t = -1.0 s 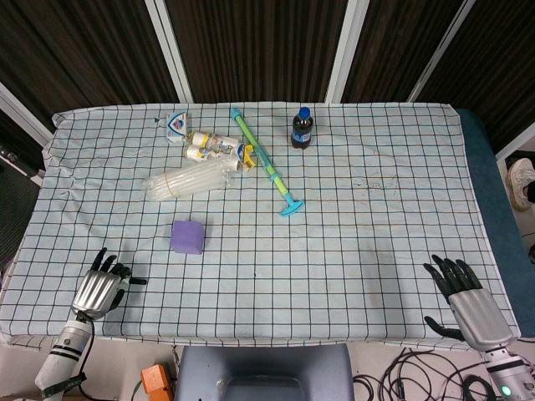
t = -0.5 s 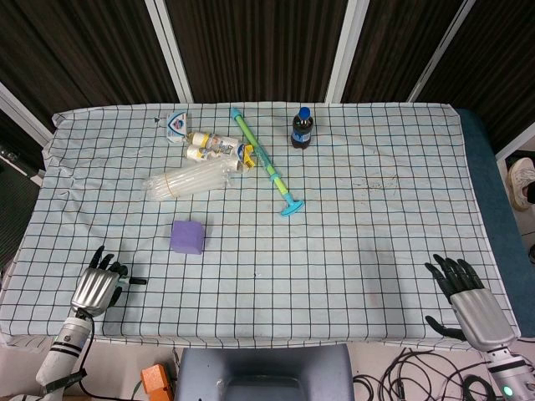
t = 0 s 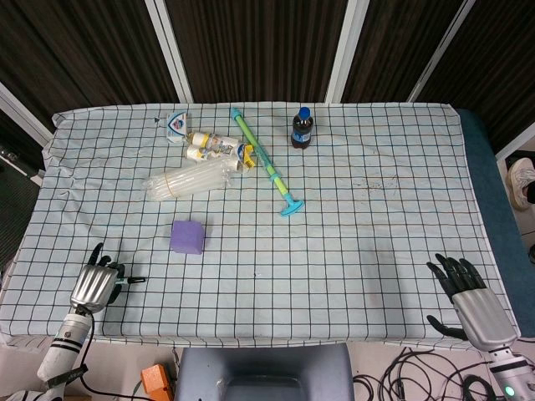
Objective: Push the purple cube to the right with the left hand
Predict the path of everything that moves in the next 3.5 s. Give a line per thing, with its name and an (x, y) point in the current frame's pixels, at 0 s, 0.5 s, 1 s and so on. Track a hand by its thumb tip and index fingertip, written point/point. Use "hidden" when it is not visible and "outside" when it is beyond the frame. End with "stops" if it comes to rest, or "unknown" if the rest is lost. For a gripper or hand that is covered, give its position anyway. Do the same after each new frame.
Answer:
purple cube: (187, 237) (187, 237) (187, 237) (199, 238) (235, 242) (267, 243) stops
marker pen with black cap: (123, 282) (127, 262) (133, 243) (160, 239) (201, 243) (231, 246) (176, 257) (147, 268)
left robot hand: (120, 283)/(121, 276) (124, 264)/(124, 257) (131, 244)/(131, 238) (160, 242)/(160, 235) (199, 247)/(201, 239) (228, 250)/(230, 241) (171, 261)/(174, 252) (140, 272)/(145, 265)
right robot hand: (428, 317)/(427, 263) (429, 316)/(428, 263) (431, 316)/(431, 262) (433, 316)/(434, 262) (438, 317)/(440, 262) (442, 316)/(445, 261) (438, 317)/(441, 261) (434, 318)/(435, 263)

